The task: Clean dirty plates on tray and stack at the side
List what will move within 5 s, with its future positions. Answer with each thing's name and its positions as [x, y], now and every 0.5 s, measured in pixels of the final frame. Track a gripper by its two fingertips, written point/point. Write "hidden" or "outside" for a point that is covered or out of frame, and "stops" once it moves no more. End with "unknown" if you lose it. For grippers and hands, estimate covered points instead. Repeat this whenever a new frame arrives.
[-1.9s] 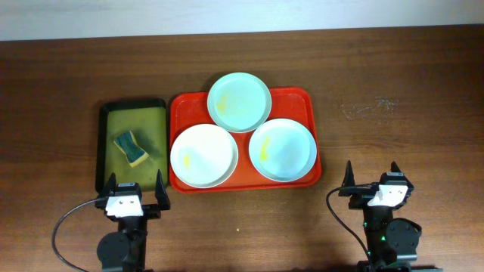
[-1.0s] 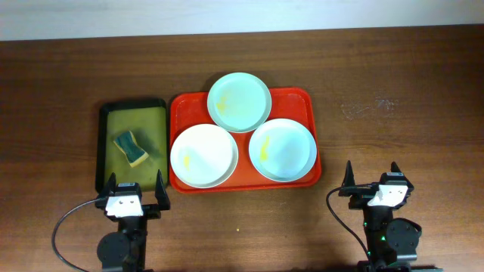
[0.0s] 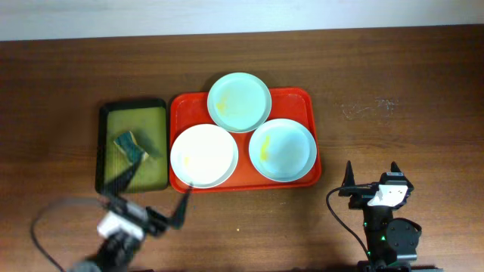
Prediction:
green and yellow sponge: [131, 149] [131, 149] [131, 149] [132, 150] [133, 153] [132, 156] [131, 148] [144, 145] [176, 138] [203, 161] [208, 167]
robot's left gripper: [144, 156]/[191, 183] [123, 103]/[167, 110] [108, 145]/[142, 130] [122, 154]/[138, 140] [127, 154]/[133, 149] [118, 163]/[144, 140] [130, 154]/[130, 154] [143, 133]/[143, 133] [163, 118]/[163, 118] [209, 160]/[209, 160] [209, 162]/[209, 162]

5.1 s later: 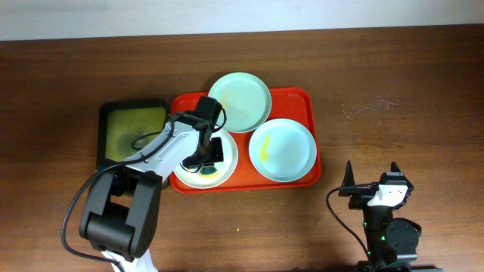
green and yellow sponge: [208, 167] [208, 167] [205, 165] [200, 162] [199, 162] [198, 161] [198, 161] [199, 161] [203, 160] [197, 159] [199, 162]
robot's left gripper: [209, 162]/[209, 162] [209, 162]/[209, 162] [209, 162]/[209, 162] [198, 157]/[198, 157] [199, 156]/[199, 156] [199, 156]/[199, 156] [199, 156]/[199, 156] [199, 156]/[199, 156] [209, 157]/[209, 157] [187, 153]/[187, 153] [202, 160]/[216, 158]
robot's right gripper: [350, 162]/[391, 162] [335, 179]/[375, 153] [341, 116]/[385, 106] [251, 121]/[268, 121] [230, 137]/[241, 136] [227, 143]/[236, 141] [229, 149]/[239, 147] [232, 147]/[235, 147] stops

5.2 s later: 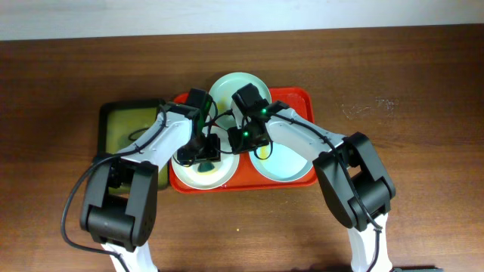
green and yellow sponge: [205, 164] [204, 164] [203, 163] [203, 160] [203, 156] [186, 158] [194, 165] [200, 165] [205, 159] [206, 161] [204, 166]
robot's left gripper: [196, 161]/[217, 159] [196, 155]/[210, 154] [204, 156]/[206, 156] [185, 155]/[185, 155] [203, 147]/[203, 147] [179, 150]/[179, 150] [190, 149]/[190, 149] [179, 162]/[179, 162] [199, 146]/[199, 146] [185, 154]/[185, 154] [211, 166]/[211, 166]

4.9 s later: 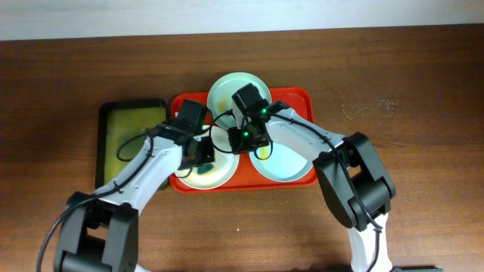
green and yellow sponge: [204, 166] hidden hidden hidden [135, 153] stops
white plate: [206, 157] [205, 157] [211, 149] [222, 133] [233, 117] [229, 111] [274, 111] [338, 112] [355, 119] stops
robot's left gripper: [203, 158]/[203, 158] [197, 170]/[197, 170] [179, 152]/[179, 152] [144, 134]/[144, 134] [120, 143]/[120, 143] [120, 143]/[120, 143] [122, 143]/[122, 143] [122, 143]/[122, 143] [122, 143]/[122, 143] [125, 145]/[125, 145] [125, 145]/[125, 145]
robot's right gripper: [235, 149]/[235, 149] [235, 149]/[235, 149] [235, 150]/[235, 150] [234, 126]/[235, 126] [232, 103]/[232, 103] [229, 105]/[229, 105] [260, 93]/[260, 93] [377, 107]/[378, 107] [368, 116]/[395, 133] [289, 74]/[311, 77] [264, 101]/[276, 102]

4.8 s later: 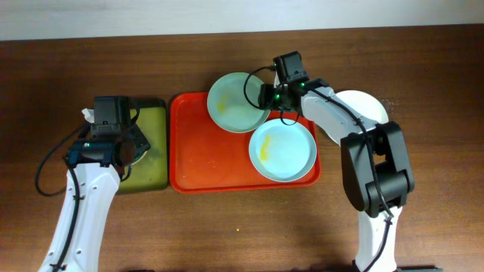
green and yellow sponge: [137, 153] [137, 153] [139, 154] [147, 147] [157, 148] [166, 149] [175, 150] [197, 162] [210, 165] [215, 160] [202, 159]
pale green plate: [239, 102] [230, 105] [207, 154] [213, 156] stops
robot's left gripper: [125, 145]/[125, 145] [125, 145]/[125, 145] [128, 146]/[128, 146] [137, 139]/[137, 139] [141, 145]/[141, 145] [146, 125]/[146, 125] [171, 139]/[171, 139] [195, 146]/[195, 146] [205, 157]/[205, 157] [210, 144]/[210, 144] [189, 154]/[189, 154]
robot's right gripper: [261, 100]/[277, 102] [261, 106]/[261, 106] [239, 150]/[239, 150] [245, 150]/[245, 150] stops

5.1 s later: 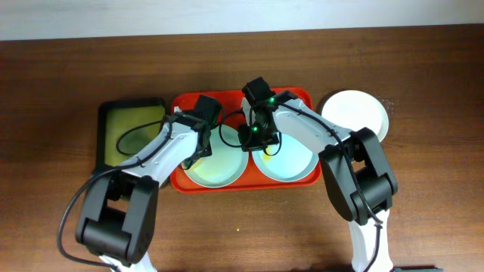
green and yellow sponge: [194, 160] [193, 164] [176, 159] [160, 155] [152, 156] stops
pale green plate: [215, 156] [214, 156] [214, 145] [222, 123] [237, 97] [281, 87] [344, 100] [355, 119] stops
robot's left gripper: [185, 153]/[185, 153] [199, 160]/[199, 160] [176, 139]/[176, 139] [141, 150]/[141, 150] stops
robot's right gripper: [246, 149]/[246, 149] [246, 149]/[246, 149] [247, 149]/[247, 149] [252, 119]/[252, 119] [266, 85]/[266, 85] [291, 93]/[291, 93] [402, 112]/[402, 113] [347, 91]/[370, 100] [294, 132]/[335, 136] [298, 163]/[318, 170] [308, 159]/[319, 165]

